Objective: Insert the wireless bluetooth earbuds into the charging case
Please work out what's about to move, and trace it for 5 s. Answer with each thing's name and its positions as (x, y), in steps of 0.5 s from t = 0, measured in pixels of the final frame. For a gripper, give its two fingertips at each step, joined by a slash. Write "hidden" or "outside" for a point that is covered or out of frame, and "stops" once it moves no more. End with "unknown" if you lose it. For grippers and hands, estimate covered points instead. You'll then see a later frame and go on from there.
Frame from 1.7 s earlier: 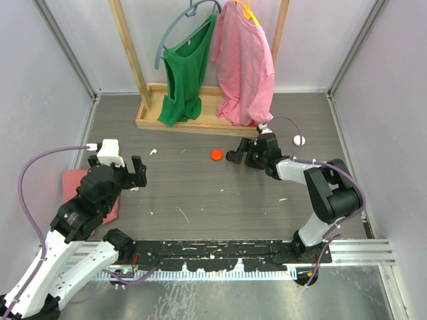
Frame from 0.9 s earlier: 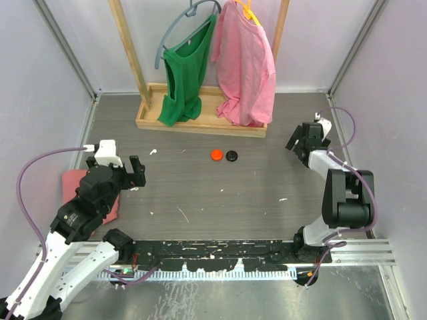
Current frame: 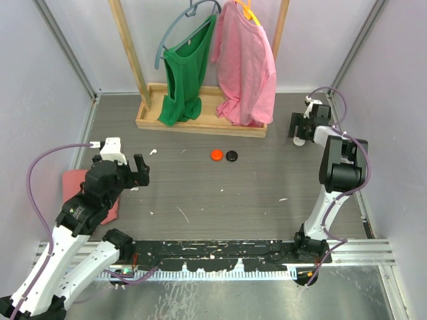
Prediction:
white charging case: (299, 140) (296, 141) (294, 141) (294, 142) hidden hidden hidden (240, 167) (229, 171) (227, 169) (228, 167)
robot's left gripper: (122, 167)/(148, 166) (123, 167)/(149, 167) (124, 167)/(150, 167) (125, 167)/(151, 167) (124, 167)/(150, 167) (134, 168)/(158, 166) (156, 170)/(176, 164) (188, 172)/(208, 166) (207, 164)/(227, 161) (213, 164)/(226, 162) (220, 167)/(229, 166)
robot's right gripper: (290, 135)/(308, 136) (286, 139)/(301, 140) (285, 141)/(299, 142) (287, 143)/(299, 142) (284, 150)/(296, 150) (273, 162)/(285, 164) (252, 167)/(265, 167) (235, 170)/(247, 167) (224, 174)/(234, 169) (221, 172)/(231, 166) (221, 171)/(231, 165)

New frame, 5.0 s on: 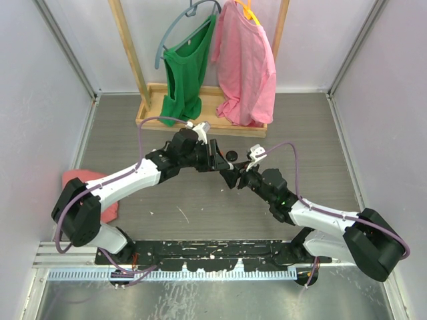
white charging case: (228, 167) (226, 167) (225, 167) (219, 168) (210, 170) (206, 175) (207, 178) (210, 180) stops
robot's left gripper: (220, 167)/(229, 166) (222, 167)/(228, 167) (222, 167)/(228, 167) (220, 167)/(224, 168) (210, 167)/(213, 169) (206, 171)/(209, 175) (209, 176)/(211, 181) (211, 178)/(212, 183) (212, 179)/(213, 184) (211, 176)/(212, 186) (206, 173)/(209, 185)
robot's right gripper: (221, 171)/(231, 165) (220, 171)/(230, 165) (218, 171)/(227, 164) (215, 172)/(225, 164) (211, 178)/(225, 162) (209, 188)/(217, 168) (209, 189)/(212, 171) (208, 190)/(208, 179) (208, 188)/(208, 182) stops

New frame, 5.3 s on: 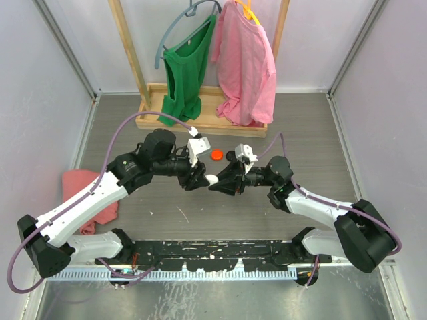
robot's left gripper: (205, 171)/(210, 182) (203, 167)/(209, 178) (200, 160)/(208, 170) (188, 154)/(203, 163) (150, 168)/(169, 167) (131, 173)/(149, 167) (130, 182)/(146, 174) (132, 187)/(148, 178) (140, 193)/(154, 184) (138, 193)/(151, 184) (135, 193)/(142, 189)
robot's right gripper: (209, 187)/(209, 181) (209, 185)/(209, 179) (209, 187)/(208, 181) (209, 184)/(210, 178) (213, 181)/(215, 176) (214, 180)/(216, 175) (213, 182)/(215, 178) stops

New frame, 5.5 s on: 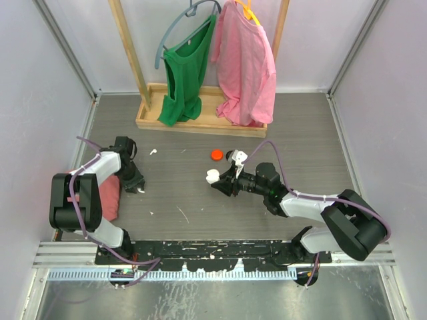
white charging case: (213, 176) (213, 176) (212, 176) (212, 176) (216, 174) (220, 172) (222, 171) (222, 171) hidden hidden hidden
white earbud: (141, 191) (142, 191) (148, 184) hidden (192, 173) (206, 173) hidden hidden hidden hidden hidden
robot's left gripper: (136, 192)/(142, 188) (138, 190)/(141, 189) (144, 184)/(147, 182) (156, 167)/(159, 167) (185, 165)/(188, 166) (202, 165)/(206, 167) (215, 166)/(218, 168) (218, 165)/(221, 167) (221, 167)/(224, 169) (219, 166)/(222, 169) (222, 169)/(225, 171)
robot's right gripper: (212, 184)/(214, 180) (212, 185)/(214, 180) (211, 184)/(213, 180) (210, 184)/(213, 179) (213, 182)/(216, 177) (217, 180)/(220, 175) (218, 178)/(221, 173) stops

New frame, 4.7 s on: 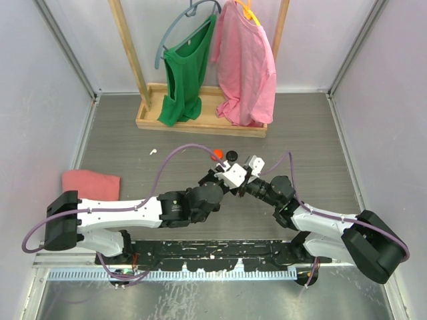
robot's left gripper: (220, 168)/(223, 170) (223, 167)/(226, 169) (222, 164)/(225, 166) (223, 165)/(226, 168) (222, 168)/(225, 170) (222, 169)/(226, 173) (220, 167)/(230, 175) (209, 158)/(225, 168) (196, 156)/(212, 163) (203, 162)/(217, 169) (206, 165)/(220, 173)

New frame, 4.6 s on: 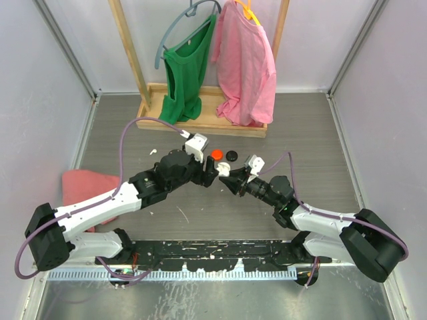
white earbud: (153, 152) (153, 152) (153, 152) (153, 152) hidden (153, 152) (153, 152) (153, 153) (154, 156) (164, 174) (169, 181)
robot's left gripper: (204, 163)/(218, 171) (207, 166)/(221, 174) (208, 165)/(223, 172) (196, 161)/(213, 167) (158, 153)/(176, 152) (146, 149)/(159, 145) (148, 144)/(158, 142) (150, 151)/(157, 149) (154, 154)/(157, 153) (164, 173)/(168, 172) (167, 182)/(174, 181)

